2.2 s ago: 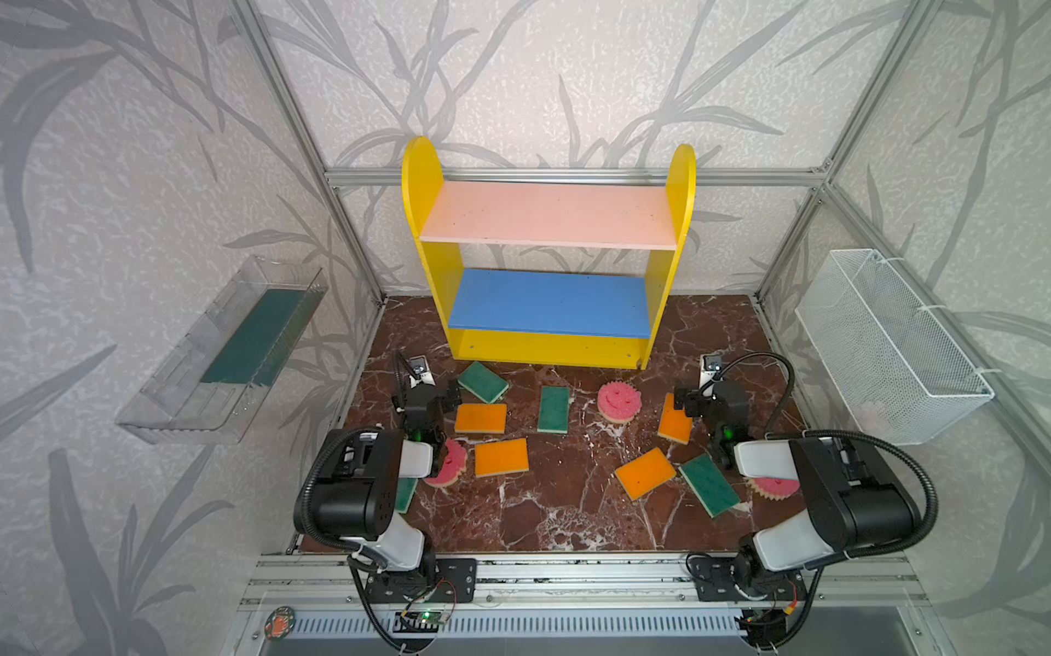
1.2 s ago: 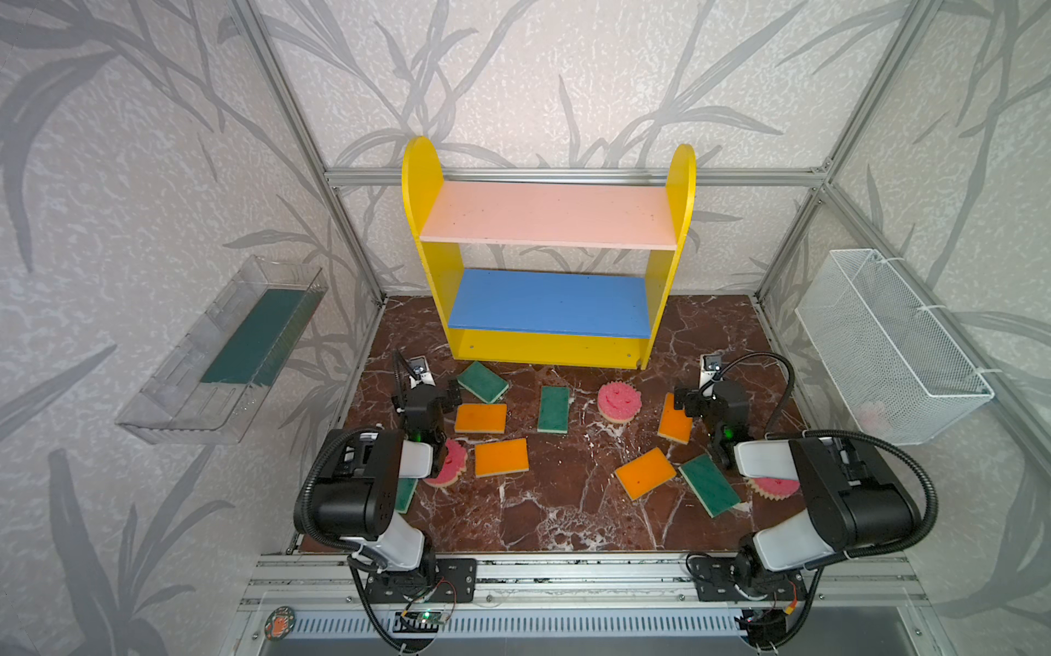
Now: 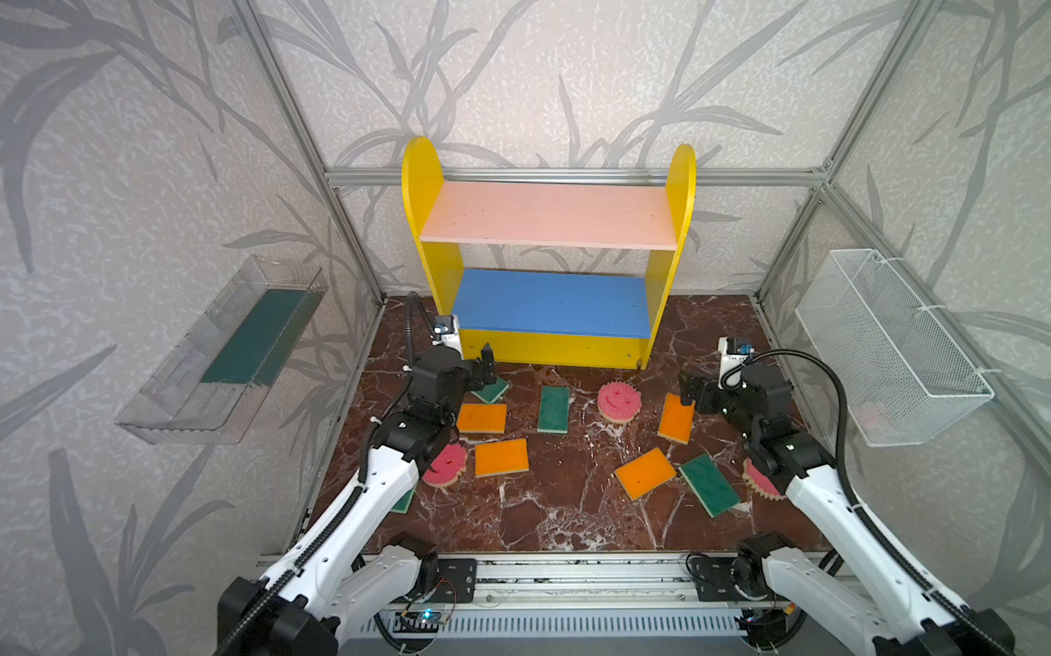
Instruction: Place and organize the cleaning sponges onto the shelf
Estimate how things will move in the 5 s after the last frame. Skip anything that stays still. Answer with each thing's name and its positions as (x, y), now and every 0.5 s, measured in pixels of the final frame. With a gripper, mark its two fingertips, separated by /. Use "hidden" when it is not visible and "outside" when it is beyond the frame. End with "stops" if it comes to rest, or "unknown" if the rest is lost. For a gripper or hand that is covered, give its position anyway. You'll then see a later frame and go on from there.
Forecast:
robot's left gripper: (439, 346)/(485, 344) (482, 391)/(519, 390) (482, 385)/(518, 379) (482, 355)/(519, 347) (481, 348)/(518, 341) (478, 354)/(519, 347) (480, 372)/(521, 365) (485, 407)/(524, 402) stops
robot's right gripper: (680, 371)/(718, 373) (652, 402)/(674, 404) (659, 357)/(679, 366) (650, 311)/(668, 322) (656, 295)/(663, 300) (652, 289)/(664, 300) (644, 333)/(660, 338) (630, 398)/(650, 401) (625, 400)/(645, 403) (631, 398)/(646, 400) (635, 396)/(644, 398)

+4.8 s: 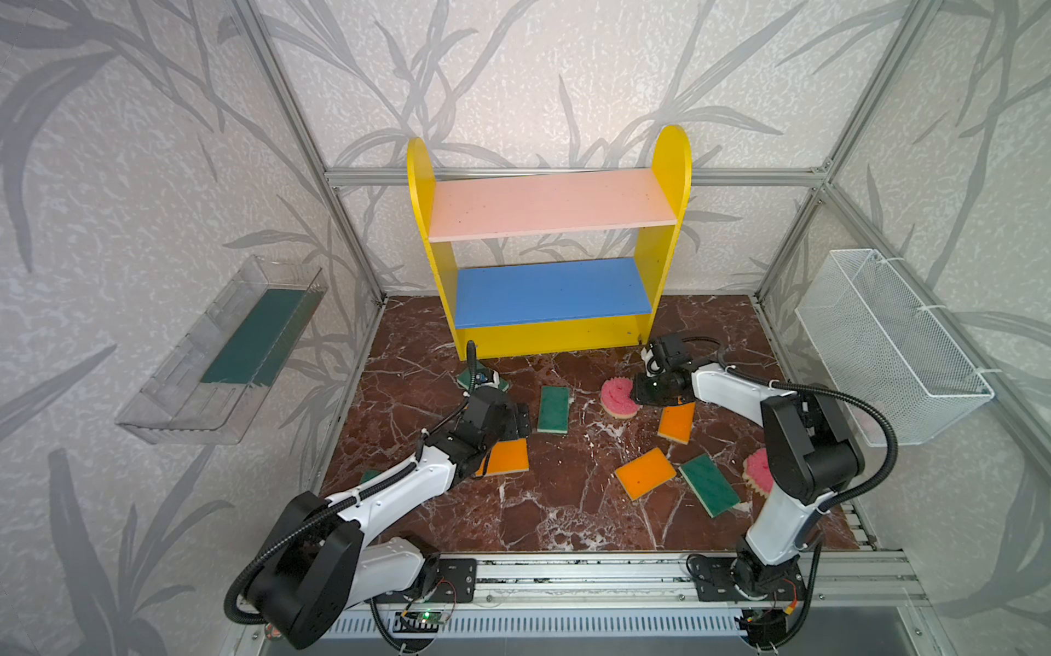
round pink smiley sponge: (621, 397) (632, 387) (617, 383) (573, 339) (528, 310) (501, 297) (498, 301) (491, 303) stops
robot's left gripper: (489, 413)/(528, 409) (496, 399)/(534, 395) (491, 393)/(530, 387) (473, 418)/(512, 412) (470, 427)/(508, 420) (468, 426)/(507, 419) (468, 427)/(507, 420) (468, 425)/(507, 418) (466, 429)/(506, 422) (470, 420)/(511, 415) (504, 420)/(545, 423)
robot's right gripper: (632, 396)/(643, 397) (644, 389)/(654, 390) (638, 389)/(645, 391) (590, 336)/(597, 337) (541, 311)/(548, 311) (511, 293)/(518, 294) (504, 296)/(519, 299) (496, 295)/(512, 299) (488, 295)/(504, 299) (493, 303)/(513, 305) (561, 325)/(584, 325)

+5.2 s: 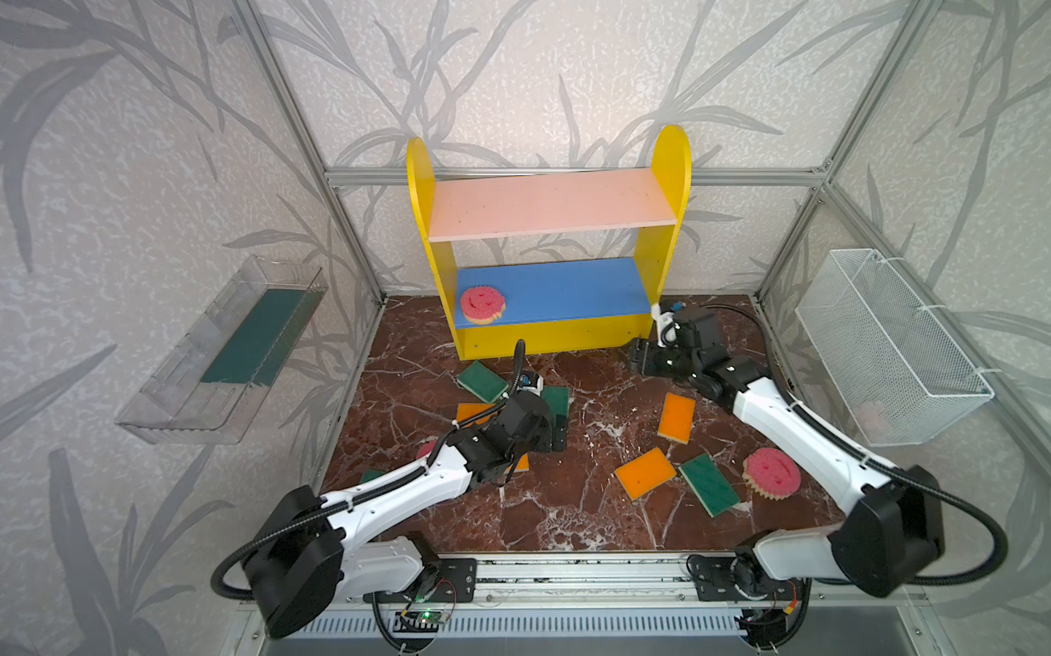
round pink smiley sponge: (772, 474) (772, 474) (772, 474) (747, 456) (683, 412) (640, 398) (629, 394) (627, 393) (626, 391) stops
orange rectangular sponge: (677, 418) (677, 418) (677, 418) (671, 414) (657, 405) (619, 388) (613, 385) stops
robot's left gripper: (525, 417)/(565, 422) (560, 413)/(598, 418) (568, 420)/(605, 427) (568, 420)/(605, 427) (558, 421)/(596, 427) (542, 420)/(580, 424) (533, 416)/(572, 419) (528, 416)/(566, 418) (529, 420)/(567, 421) (530, 417)/(568, 418) (526, 411)/(563, 412)
robot's right gripper: (617, 350)/(643, 353) (723, 409)/(757, 433) (750, 455)/(777, 491) (739, 453)/(765, 482) (666, 411)/(686, 424) (602, 403)/(628, 409) (625, 381)/(640, 385) (634, 384)/(655, 389) (632, 380)/(651, 385) stops

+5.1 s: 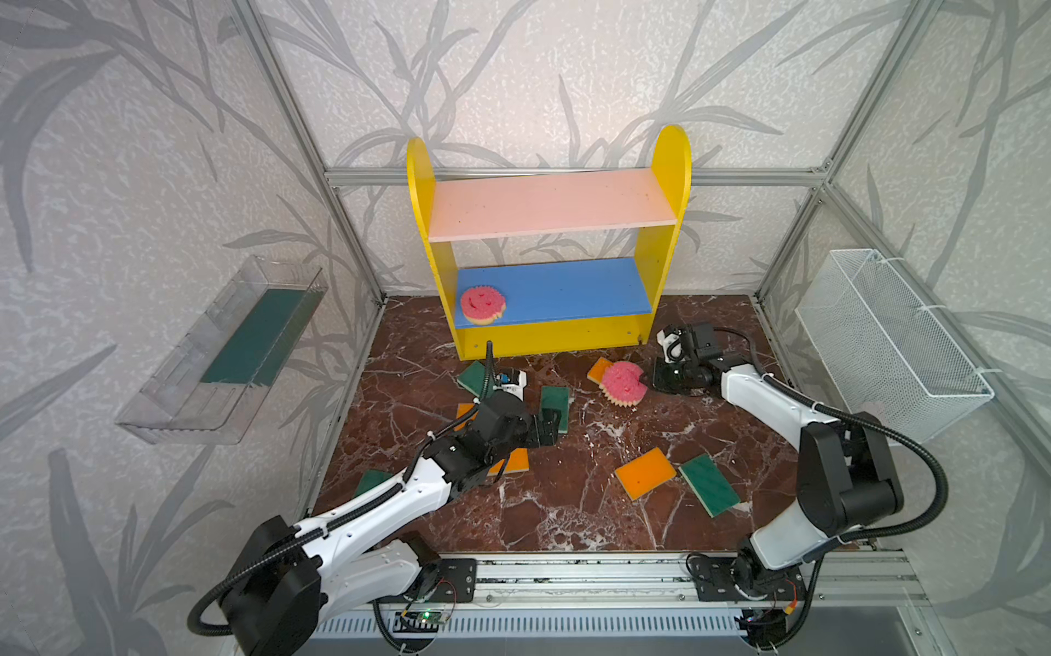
round pink smiley sponge: (624, 384) (581, 350) (553, 323) (537, 300) (530, 290) (532, 294) (524, 296) stops
robot's left gripper: (522, 413)/(560, 414) (496, 431)/(534, 428) (486, 438)/(524, 433) (486, 444)/(524, 439) (486, 445)/(524, 440) (486, 447)/(524, 442) (483, 448)/(521, 443) (479, 439)/(519, 435) (446, 442)/(484, 429) (427, 466)/(464, 446) (444, 453)/(477, 435)
robot's right gripper: (639, 380)/(645, 381) (608, 359)/(613, 360) (564, 317)/(568, 319) (549, 292)/(553, 294) (545, 287)/(551, 289) (543, 285)/(555, 290) (531, 290)/(544, 296) (524, 295)/(541, 301) (537, 300)/(555, 304) (568, 356)/(584, 357) (568, 363)/(585, 364)

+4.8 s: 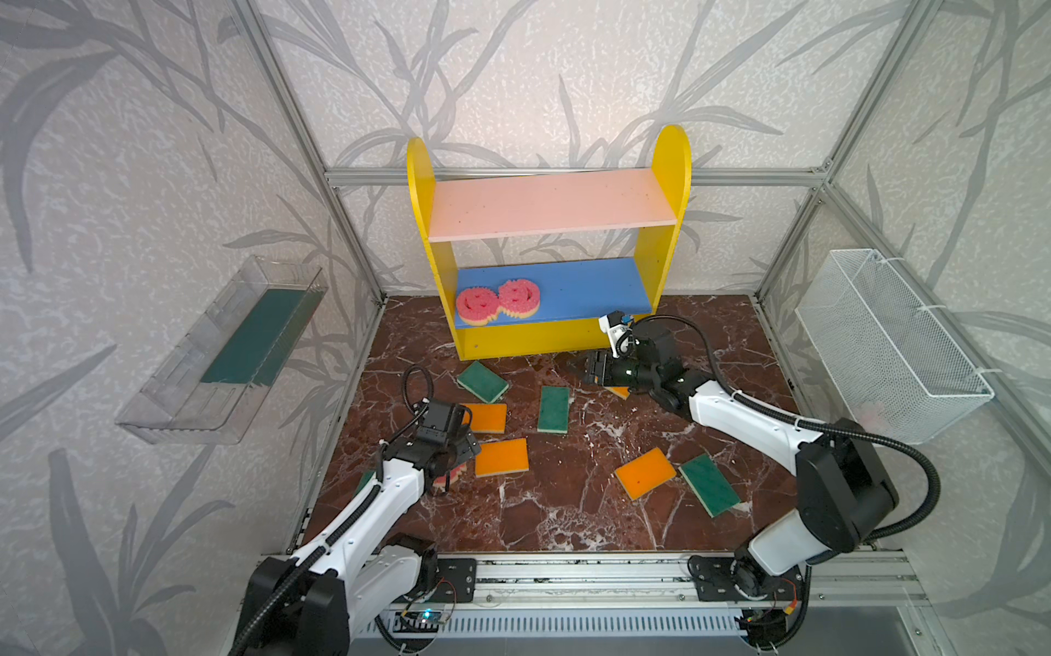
round pink smiley sponge: (442, 462) (478, 441) (526, 421) (527, 421) (528, 421) (530, 417) (533, 414) (559, 365) (571, 315) (568, 287) (564, 285)
orange rectangular sponge: (481, 418) (504, 404) (535, 382) (535, 382) (536, 382) (536, 380) (537, 379) (542, 372) stops
orange rectangular sponge: (501, 458) (518, 460) (547, 464) stops
green rectangular sponge: (553, 410) (558, 407) (568, 402) stops
robot's left gripper: (435, 462)/(469, 442) (474, 437)/(507, 424) (519, 420)/(553, 411) (482, 433)/(519, 420) (471, 463)/(505, 445) (475, 458)/(506, 441) stops
robot's right gripper: (568, 364)/(585, 365) (578, 369)/(595, 371) (604, 374)/(621, 378) (559, 389)/(576, 388) (537, 411)/(553, 408) (536, 415)/(545, 414) (542, 411)/(545, 411) (575, 360)/(577, 360) (589, 307)/(589, 307) (585, 285)/(586, 286) (578, 288)/(580, 290)

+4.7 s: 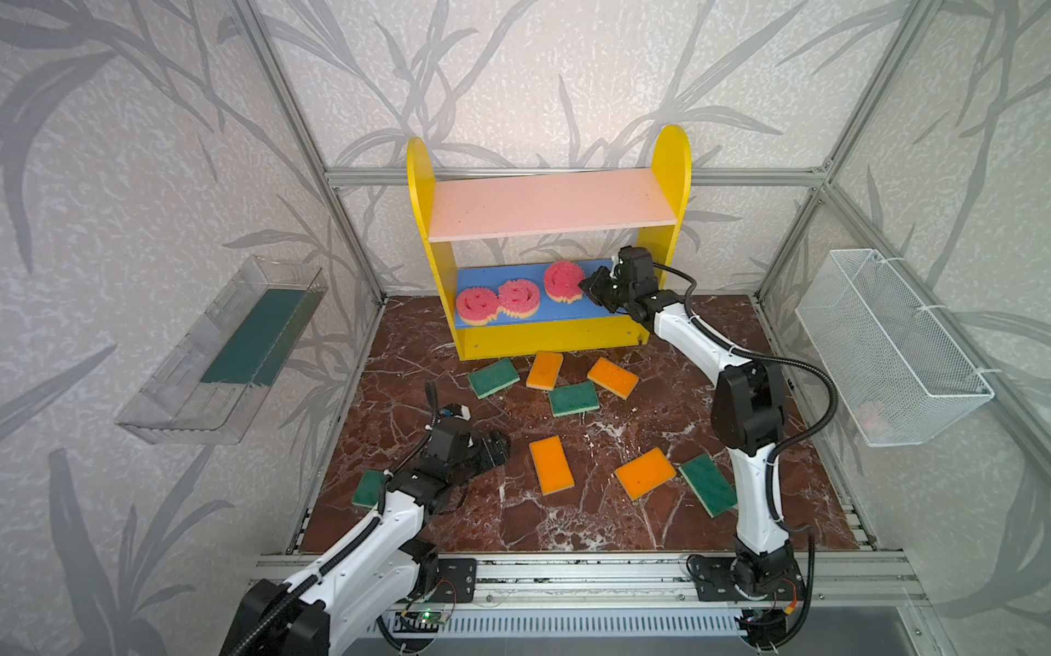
orange rectangular sponge: (544, 371) (544, 371) (544, 371) (544, 371) (544, 371) (544, 371) (557, 381) (573, 390) stops
green rectangular sponge: (575, 399) (575, 399) (575, 399) (575, 399) (575, 399) (575, 399) (588, 408) (607, 419) stops
robot's left gripper: (477, 453)/(508, 439) (477, 453)/(508, 439) (479, 454)/(512, 442) (508, 456)/(537, 451) (503, 439)/(534, 430) (466, 445)/(493, 430) (471, 441)/(497, 427) (496, 377)/(511, 369) (488, 360)/(489, 360) (492, 372)/(492, 371) (519, 393)/(520, 393)
robot's right gripper: (581, 282)/(581, 283) (576, 286)/(582, 293) (574, 286)/(586, 297) (600, 328)/(609, 331) (579, 406)/(592, 405) (536, 369)/(537, 369) (548, 384)/(549, 384) (574, 396)/(575, 396) (580, 394)/(583, 393) (585, 400)/(588, 399) (596, 392)/(599, 392)

